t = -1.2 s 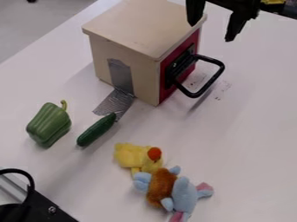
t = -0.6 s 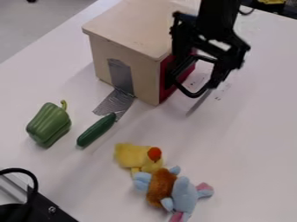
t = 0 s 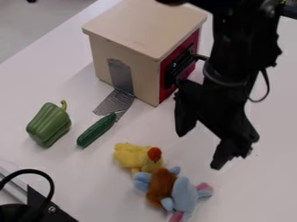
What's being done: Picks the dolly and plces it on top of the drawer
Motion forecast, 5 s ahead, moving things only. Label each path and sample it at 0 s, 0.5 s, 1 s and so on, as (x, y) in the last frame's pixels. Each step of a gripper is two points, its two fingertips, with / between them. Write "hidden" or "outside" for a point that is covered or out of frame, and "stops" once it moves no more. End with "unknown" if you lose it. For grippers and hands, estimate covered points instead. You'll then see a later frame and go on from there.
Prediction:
blue and brown plush doll: (173, 192) (172, 193) (170, 195) (175, 195) (179, 195) (179, 195) (179, 195) (179, 196) (178, 199) (177, 198) (180, 171)
black robot gripper: (181, 135)/(215, 168) (168, 168)/(199, 203) (155, 193)/(184, 220) (168, 191)/(184, 208) (195, 163)/(202, 168) (199, 142)/(215, 158) (180, 154)/(211, 189) (177, 177)/(207, 213) (178, 188)/(204, 220) (182, 191)/(201, 214) (189, 166)/(203, 183)

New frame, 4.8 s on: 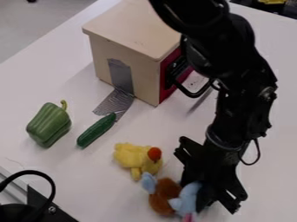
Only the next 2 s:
blue and brown plush doll: (176, 197) (184, 133) (192, 68) (162, 11) (142, 19)
black robot gripper: (185, 193)/(199, 211) (195, 125)/(209, 141) (205, 58)/(220, 72) outside (150, 11)/(164, 22)

